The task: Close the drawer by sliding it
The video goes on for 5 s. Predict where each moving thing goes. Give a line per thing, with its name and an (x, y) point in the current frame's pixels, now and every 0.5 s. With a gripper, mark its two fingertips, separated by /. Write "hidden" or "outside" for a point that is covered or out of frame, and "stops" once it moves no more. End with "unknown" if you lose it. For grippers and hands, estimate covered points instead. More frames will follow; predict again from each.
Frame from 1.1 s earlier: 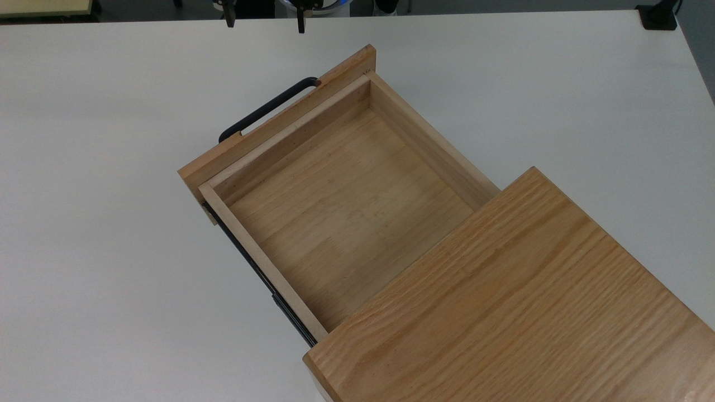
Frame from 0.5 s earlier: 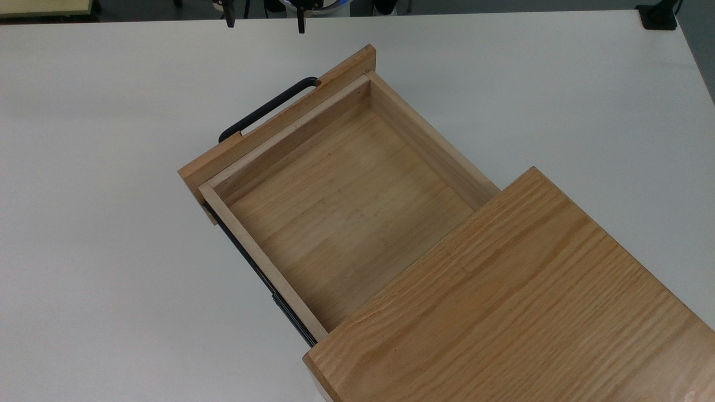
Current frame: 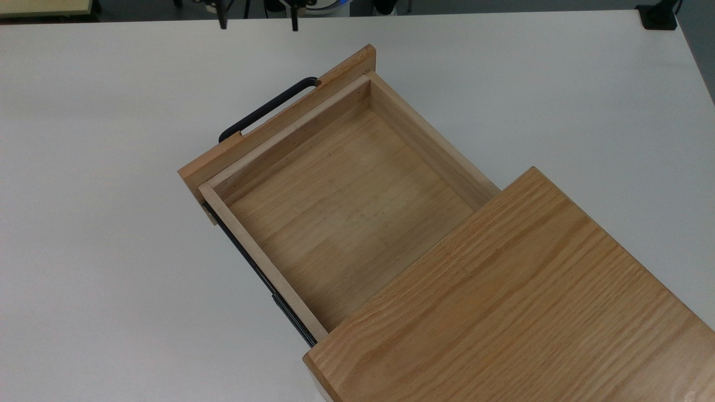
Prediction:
wooden drawer with black handle: (351, 201) (351, 201) (351, 201) (353, 203) (371, 223) (406, 259) (448, 303) (476, 332) (499, 356) stops
gripper: (227, 28)/(292, 29) (198, 55)/(259, 42) (226, 91)/(253, 84) (262, 125)/(263, 125) (277, 146)/(277, 146) (309, 172)/(310, 172) (348, 219)/(348, 219) (383, 233)/(384, 233) (402, 256)/(402, 256) (391, 254)/(392, 254) (312, 145)/(313, 145)

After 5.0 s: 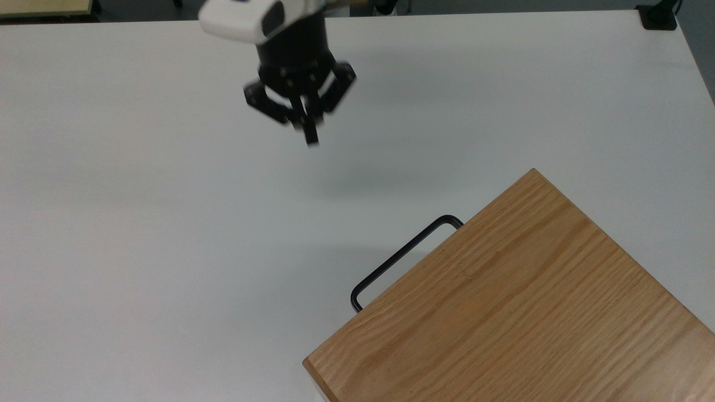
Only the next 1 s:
gripper: (311, 141)/(311, 141) (279, 17)/(279, 17) (286, 23)/(290, 23)

